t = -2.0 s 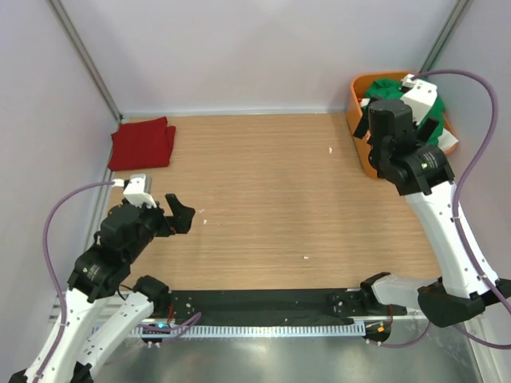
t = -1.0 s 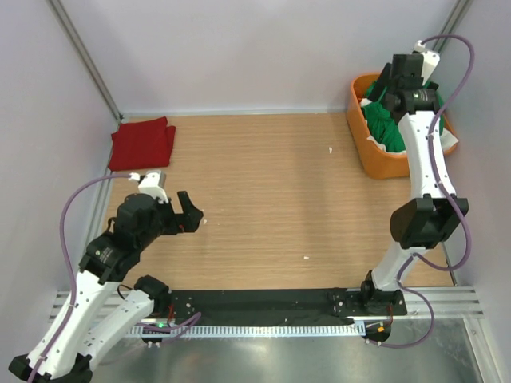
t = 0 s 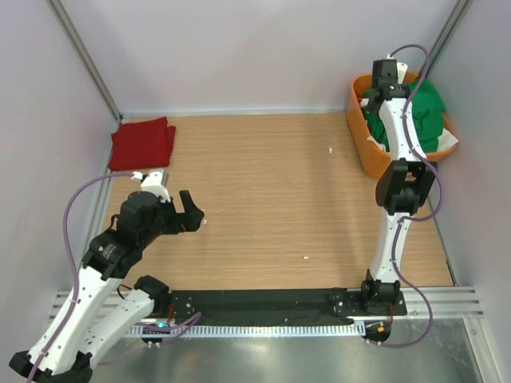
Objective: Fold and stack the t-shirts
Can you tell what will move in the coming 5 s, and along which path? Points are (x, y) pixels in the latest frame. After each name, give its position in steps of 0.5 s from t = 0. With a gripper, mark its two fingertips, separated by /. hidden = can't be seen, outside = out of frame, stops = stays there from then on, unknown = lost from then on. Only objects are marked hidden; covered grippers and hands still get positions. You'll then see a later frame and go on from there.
green t-shirt: (405, 114) (387, 101) (306, 148) (258, 200) (257, 202) (257, 202) (257, 202) (257, 202) (267, 202) (275, 207) (275, 207)
robot's left gripper: (175, 214)/(203, 212) (174, 214)/(202, 212) (172, 213)/(200, 211) (175, 215)/(203, 212) (173, 216)/(199, 213) (168, 214)/(193, 210) (166, 215)/(192, 211) (167, 215)/(193, 212) (167, 215)/(193, 212) (177, 203)/(206, 199) (208, 165)/(230, 158)
robot's right gripper: (379, 113)/(379, 113) (353, 57)/(353, 57) (352, 71)/(384, 81) (327, 172)/(354, 181) (260, 230)/(279, 226) (228, 226)/(245, 219) (240, 227)/(247, 223) (249, 226)/(249, 226) (307, 209)/(307, 209) (324, 236)/(324, 236) (311, 244)/(311, 244)

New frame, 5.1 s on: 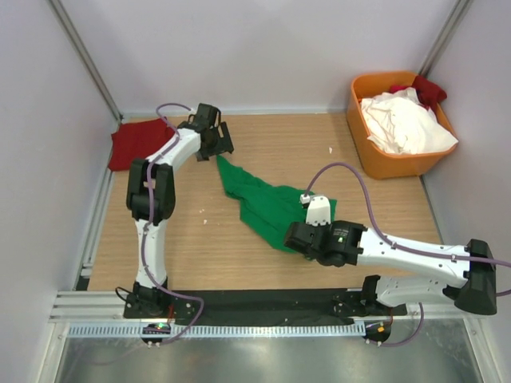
green t-shirt: (275, 207) (275, 207) (269, 199) (251, 187) (232, 202) (242, 190) (271, 193) (264, 186) (271, 199) (271, 199) (270, 194)
robot's left gripper: (210, 158)/(231, 151) (214, 161)/(228, 156) (217, 156)/(217, 156) (143, 104)/(143, 104) (107, 143)/(107, 143) (118, 155)/(119, 155) (109, 123)/(110, 123) (182, 79)/(206, 78) (188, 143)/(213, 137) (200, 165)/(224, 160) (207, 160)/(229, 155)
robot's right gripper: (312, 244)/(312, 244) (312, 246)/(312, 246) (312, 243)/(312, 243) (340, 187)/(340, 187) (351, 146)/(351, 146) (391, 126)/(391, 126) (389, 97)/(389, 97) (331, 103)/(352, 103) (316, 126)/(343, 127) (304, 154)/(330, 156) (295, 161)/(318, 162)

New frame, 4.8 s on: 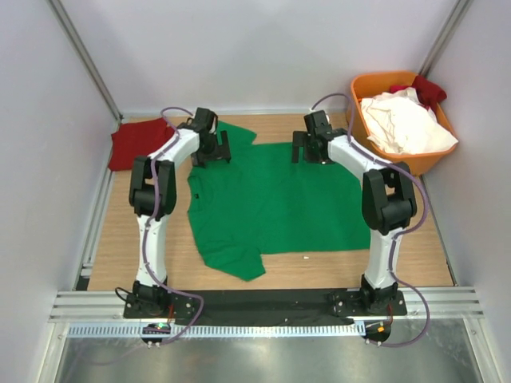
green t-shirt: (271, 199) (265, 183) (263, 179) stops
robot's left gripper: (206, 166)/(228, 161) (200, 149)/(221, 143) (183, 145)/(208, 137) (167, 207)/(194, 198) (146, 220)/(173, 210) stops
robot's right gripper: (297, 161)/(321, 162) (290, 145)/(313, 148) (287, 145)/(310, 147) (238, 202)/(258, 194) (215, 252)/(227, 240) (215, 243)/(220, 239) (224, 238)/(224, 238) (232, 201)/(250, 189) (225, 232)/(241, 219) (214, 241)/(226, 231) (218, 236)/(219, 235)

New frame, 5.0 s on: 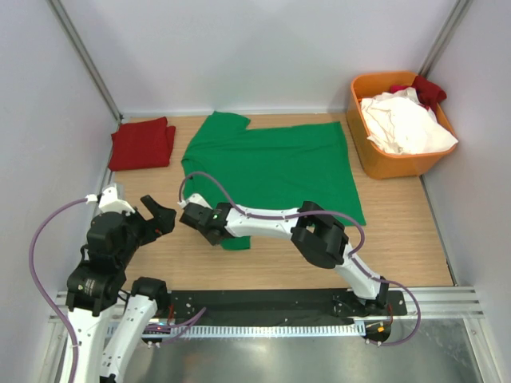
green t-shirt: (263, 178) (260, 185) (257, 191) (257, 191) (257, 191) (257, 191) (260, 185) stops
robot's left gripper: (148, 220)/(174, 209) (148, 220)/(174, 210) (150, 220)/(175, 210) (163, 235)/(186, 221) (187, 195)/(209, 182) (207, 163)/(227, 154) (209, 148)/(229, 140) (196, 145)/(220, 137) (189, 243)/(215, 237) (197, 256)/(215, 248) (216, 254)/(216, 254)
robot's right gripper: (218, 236)/(219, 235) (211, 239)/(211, 239) (224, 243)/(240, 229) (253, 218)/(273, 209) (277, 171)/(298, 168) (287, 162)/(306, 162) (289, 144)/(307, 146) (284, 144)/(304, 146) (294, 189)/(316, 189) (299, 197)/(321, 197) (303, 199)/(326, 199)

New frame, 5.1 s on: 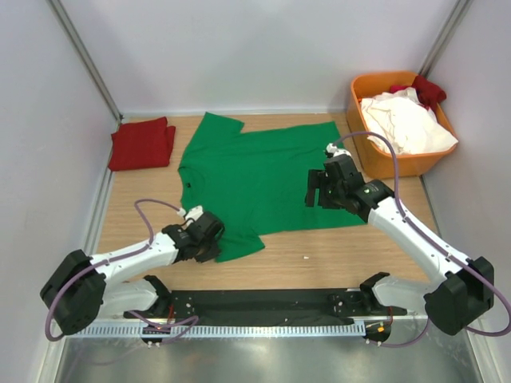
green t-shirt: (262, 183) (261, 183) (260, 184) (260, 184) (257, 186) (254, 190) (254, 189) (254, 181) (254, 178) stops
robot's left gripper: (216, 254)/(216, 254) (197, 244)/(197, 244) (192, 246)/(193, 246) (189, 244)/(190, 244) (185, 243)/(185, 243) (176, 248)/(176, 248) (183, 204)/(183, 204) (192, 171)/(192, 171) (196, 162)/(196, 162) (196, 155)/(196, 155) (195, 159)/(200, 159)
robot's right gripper: (307, 199)/(330, 201) (342, 220)/(363, 233) (348, 225)/(360, 235) (350, 224)/(360, 232) (352, 228)/(352, 228) (347, 229)/(347, 229) (347, 202)/(347, 202) (343, 193)/(343, 193) (345, 191)/(345, 191) (343, 193)/(343, 193) (339, 191)/(343, 194)

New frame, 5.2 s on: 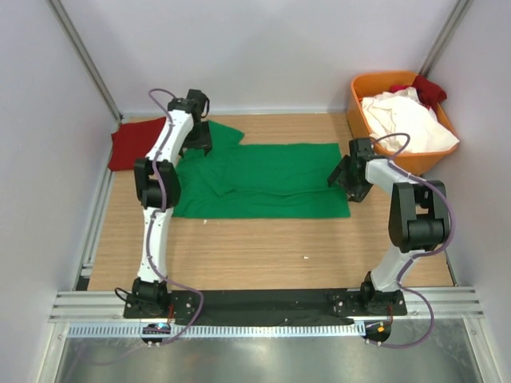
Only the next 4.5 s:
robot's left gripper: (185, 157)/(204, 154) (173, 187)/(195, 179) (175, 213)/(191, 204) (174, 213)/(185, 207) (174, 210)/(182, 205) (175, 208)/(182, 203) (175, 207)/(182, 202) (176, 206)/(181, 203) stops
robot's right gripper: (332, 185)/(350, 198) (300, 158)/(321, 165) (231, 178)/(242, 177) (210, 194)/(221, 190) (218, 195)/(223, 192) (221, 183)/(223, 182) (236, 162)/(256, 155) (266, 183)/(288, 180) (306, 212)/(329, 215) (328, 218)/(350, 228)

